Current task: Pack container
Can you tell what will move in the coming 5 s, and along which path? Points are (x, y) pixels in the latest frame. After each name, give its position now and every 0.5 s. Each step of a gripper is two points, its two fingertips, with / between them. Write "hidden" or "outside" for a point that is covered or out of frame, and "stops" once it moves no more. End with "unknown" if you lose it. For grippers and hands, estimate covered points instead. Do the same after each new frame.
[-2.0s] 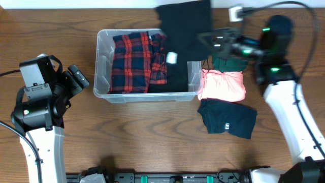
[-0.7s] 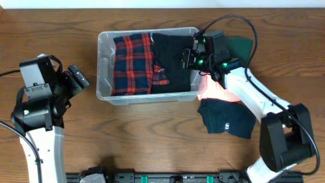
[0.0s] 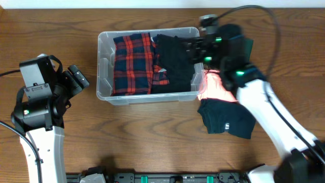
green folded garment: (231, 54) (231, 54) (231, 54) (231, 54) (231, 54) (231, 55) (224, 37) (167, 43) (130, 62) (128, 68) (128, 68)
robot's right gripper: (181, 39)/(184, 39) (173, 58)/(174, 58) (180, 36)/(187, 35) (252, 38)/(270, 46) (241, 54)/(252, 62) (237, 58)/(239, 60) (244, 33)/(245, 33) (161, 43)/(162, 43) (133, 69)/(135, 69) (144, 63)/(158, 61) (243, 56)/(264, 64)

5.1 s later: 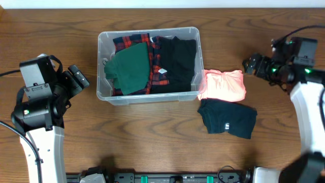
pink folded garment: (222, 85) (222, 85) (221, 81) (204, 73) (177, 63) (169, 64) (172, 65) stops
dark navy folded garment: (227, 118) (227, 118) (227, 118) (227, 118) (227, 118) (227, 118) (227, 118) (227, 118) (227, 118) (225, 118) (233, 95)
robot's right gripper: (244, 62)/(264, 70) (231, 83)/(248, 89) (233, 87)/(233, 87) (242, 36)/(242, 36) (183, 49)/(183, 49) (182, 64)/(182, 64) (187, 56)/(200, 57) (245, 64)/(267, 72) (248, 98)/(267, 112) (235, 104)/(247, 112) (235, 102)/(236, 102)

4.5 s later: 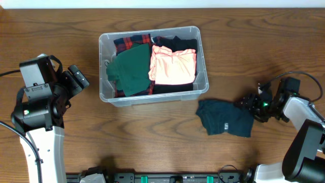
dark navy folded garment: (225, 118) (233, 95) (227, 68) (180, 53) (166, 51) (170, 49) (178, 51) (180, 52) (177, 53) stops
robot's right gripper: (235, 104)/(247, 112) (235, 102)/(236, 102) (242, 53)/(242, 53) (192, 37)/(192, 37) (174, 47)/(174, 47) (189, 36)/(189, 37) (191, 23)/(191, 23) (180, 35)/(184, 35) (175, 46)/(176, 46) (170, 54)/(175, 53) (210, 33)/(234, 33)

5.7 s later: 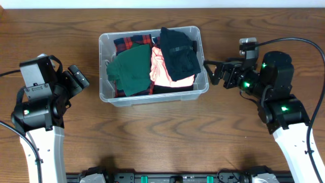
robot's left gripper: (54, 80)/(80, 65) (54, 80)/(80, 65) (54, 80)/(80, 65) (54, 80)/(80, 65) (54, 80)/(80, 65) (54, 80)/(80, 65) (54, 80)/(80, 65) (54, 80)/(80, 65) (54, 82)/(84, 70) (61, 92)/(90, 84) (77, 100)/(104, 95)
robot's right gripper: (206, 60)/(227, 58) (231, 75)/(262, 58) (233, 109)/(263, 95) (229, 118)/(257, 107) (226, 120)/(252, 110) stops

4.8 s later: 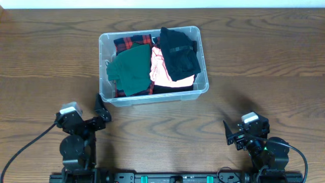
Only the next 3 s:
robot's left gripper: (72, 97)/(100, 92) (79, 102)/(106, 98) stops

